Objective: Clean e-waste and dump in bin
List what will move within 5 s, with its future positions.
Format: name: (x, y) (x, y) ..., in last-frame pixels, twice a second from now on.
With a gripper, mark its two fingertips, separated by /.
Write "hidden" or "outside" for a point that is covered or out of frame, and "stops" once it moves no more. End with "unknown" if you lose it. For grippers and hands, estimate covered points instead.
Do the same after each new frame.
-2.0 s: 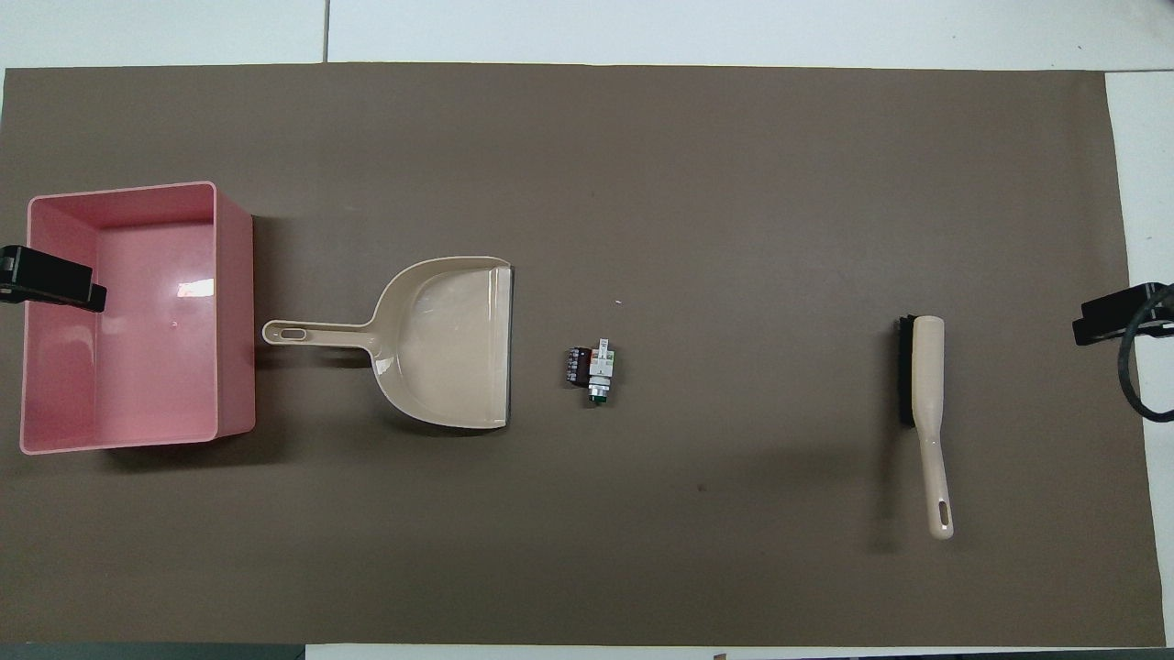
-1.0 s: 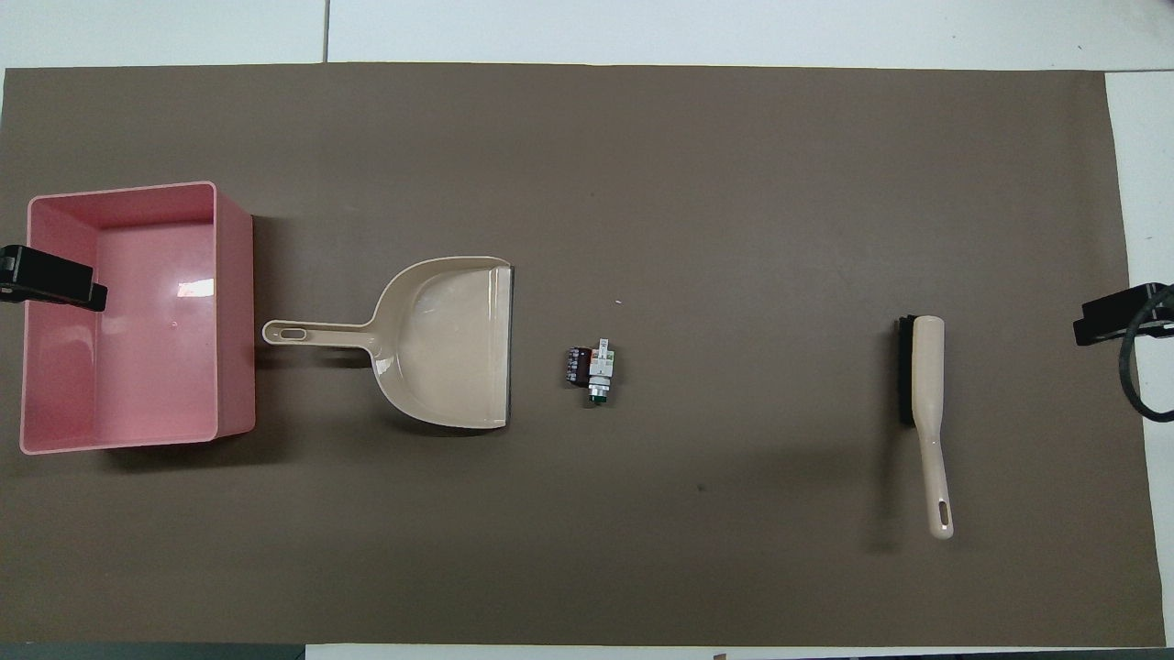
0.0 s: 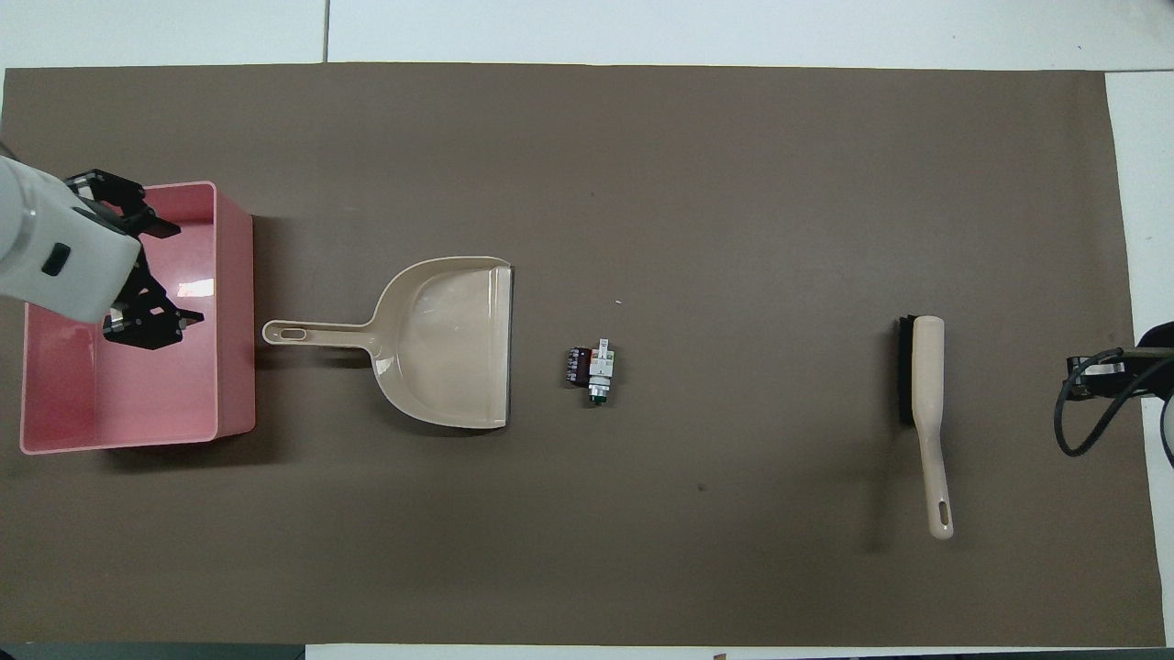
beige dustpan: (426, 341) (426, 341) (426, 341) (426, 341) (427, 328) (424, 337) (437, 353) (452, 363) (458, 368) stops
beige hand brush: (926, 411) (926, 411) (926, 411) (926, 411) (926, 411) (926, 411) (926, 411) (926, 411) (924, 412) (917, 414) (869, 401)
robot's left gripper: (186, 313)/(164, 233) (296, 324)/(294, 259) (341, 350)/(339, 289) (341, 356)/(339, 299) (344, 341)/(343, 318) (342, 352)/(341, 328) (359, 359)/(360, 335) (376, 366)/(379, 342) (376, 365)/(378, 341) (378, 370)/(380, 346) (379, 375)/(380, 351)
robot's right gripper: (1075, 388)/(1074, 388) (1050, 406)/(1013, 404) (984, 414)/(940, 413) (967, 425)/(920, 423) (948, 435)/(903, 434) (944, 445)/(899, 443) (944, 452)/(901, 449) (941, 454)/(902, 452) (938, 454)/(903, 452) (929, 455)/(911, 454) (885, 443)/(866, 443)

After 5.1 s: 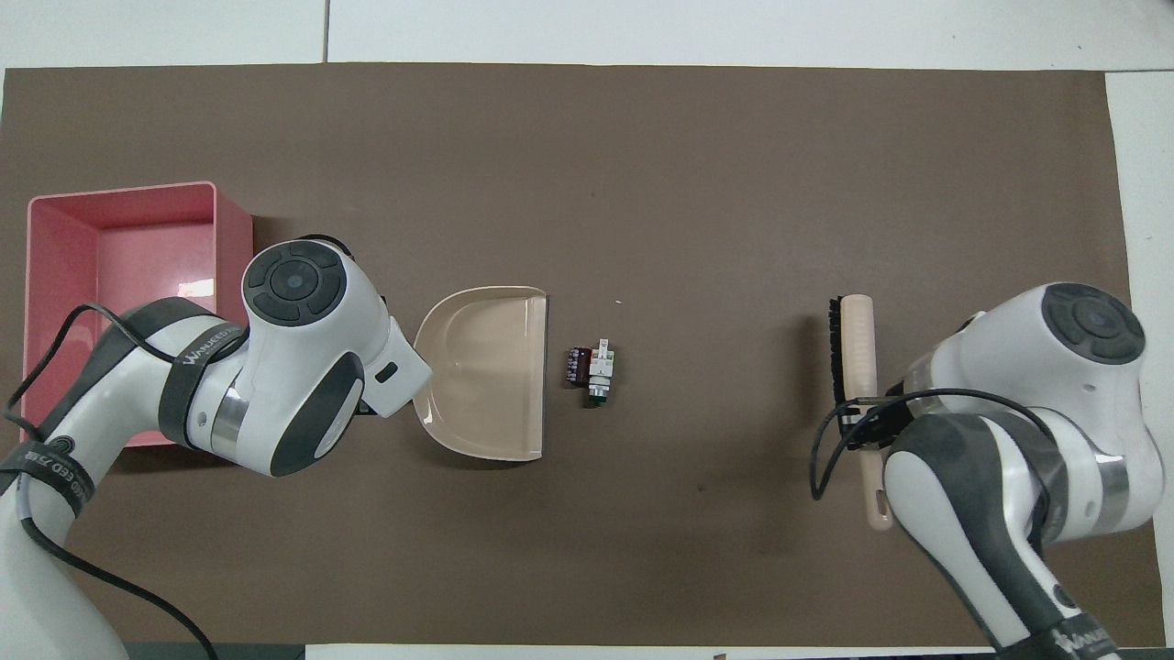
beige hand brush: (858, 398) (736, 401) (671, 395) (648, 397) (635, 403) (635, 399) (620, 397) (603, 398) (581, 404) (554, 405) (536, 404)
dark cylindrical capacitor: (578, 367) (578, 367) (578, 367) (578, 367) (578, 367) (578, 367) (573, 366) (563, 364) (546, 362) (520, 355) (483, 344)
white and green push-button switch: (602, 370) (602, 370) (602, 370) (602, 370) (602, 370) (602, 370) (596, 370) (585, 371) (567, 372) (541, 372) (512, 370)
robot's right gripper: (869, 440)/(849, 440) (743, 446)/(723, 444) (680, 420)/(661, 419) (663, 433)/(644, 431) (643, 444)/(625, 442) (638, 443)/(620, 440) (613, 446)/(595, 443) (600, 448)/(582, 445) (587, 453)/(569, 450) (555, 455)/(537, 452) (536, 456)/(518, 453)

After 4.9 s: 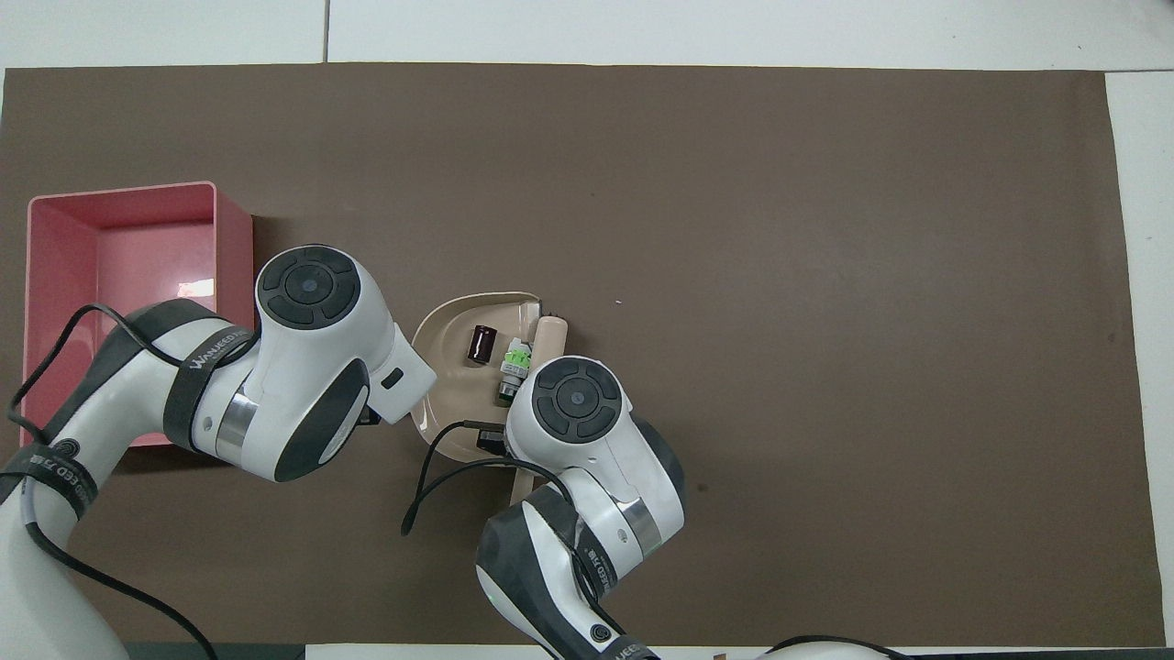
beige dustpan: (459, 378) (457, 378) (451, 374) (449, 373) (437, 365) (406, 356) (309, 339) (160, 325) (48, 329) (21, 340) (15, 338)
beige hand brush: (537, 405) (525, 400) (532, 404) (579, 404) (707, 373) (842, 349) (936, 348) (954, 362) (960, 369) (957, 377) (956, 379)
dark cylindrical capacitor: (482, 345) (486, 343) (481, 339) (480, 337) (471, 329) (442, 319) (344, 299) (176, 287) (33, 305) (33, 328) (198, 350)
white and green push-button switch: (514, 370) (505, 365) (502, 363) (499, 362) (491, 355) (463, 346) (371, 327) (223, 312) (104, 320) (77, 344) (196, 387)
robot's left gripper: (374, 388)/(375, 364) (373, 386)/(373, 362) (368, 376)/(370, 352) (367, 375)/(370, 351) (356, 369)/(359, 345) (322, 358)/(325, 333) (228, 348)/(230, 320) (50, 345)/(49, 315) outside outside outside
robot's right gripper: (538, 455)/(520, 452) (522, 449)/(504, 445) (527, 458)/(509, 454) (564, 455)/(545, 453) (688, 419)/(668, 418) (857, 397)/(836, 396) (966, 395)/(946, 395) (976, 405)/(957, 405) (976, 411)/(957, 412) (982, 409)/(945, 410) (1012, 372)/(942, 376)

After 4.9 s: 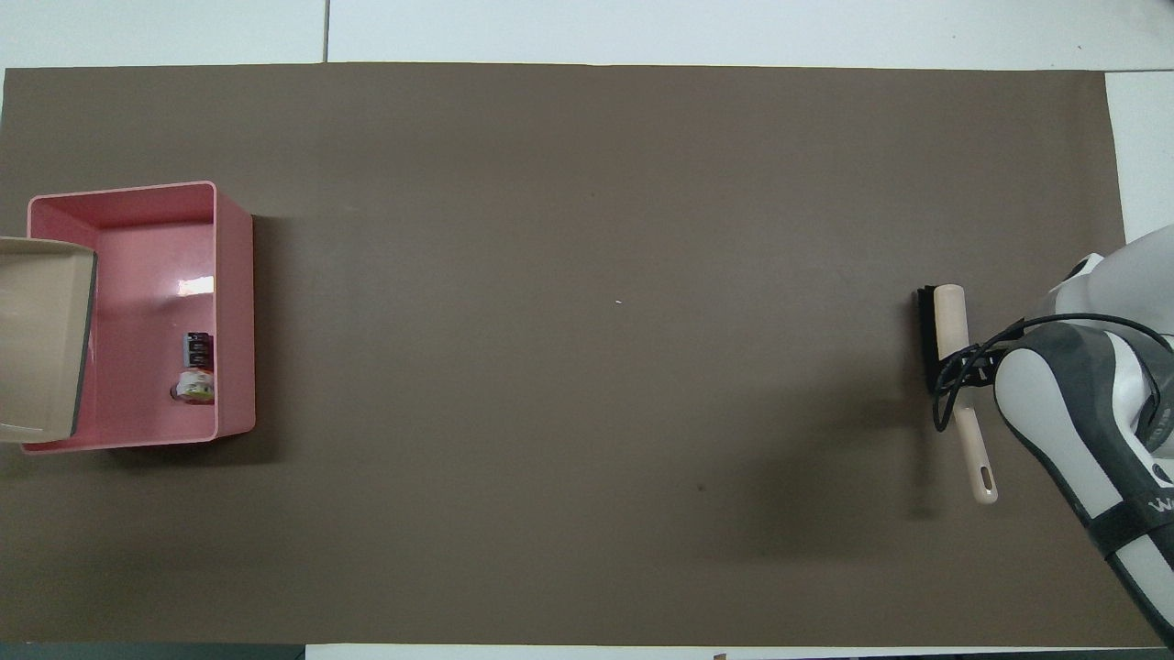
beige dustpan: (15, 337) (16, 340) (89, 337) (278, 343) (374, 337) (395, 337) (405, 337) stops
robot's left gripper: outside outside outside (181, 332)/(188, 305) (286, 331)/(291, 307) (319, 337)/(321, 314) (321, 344)/(323, 316) (310, 360)/(301, 294) (260, 366)/(213, 313) (152, 321)/(75, 298) (68, 283)/outside
robot's right gripper: (1004, 383)/(942, 386) (1047, 322)/(967, 330) (1125, 292)/(1032, 299) outside/(1078, 315) (1171, 310)/(1071, 316) outside/(1079, 299) outside/(1097, 293) outside/(1103, 292) outside/(1108, 283) stops

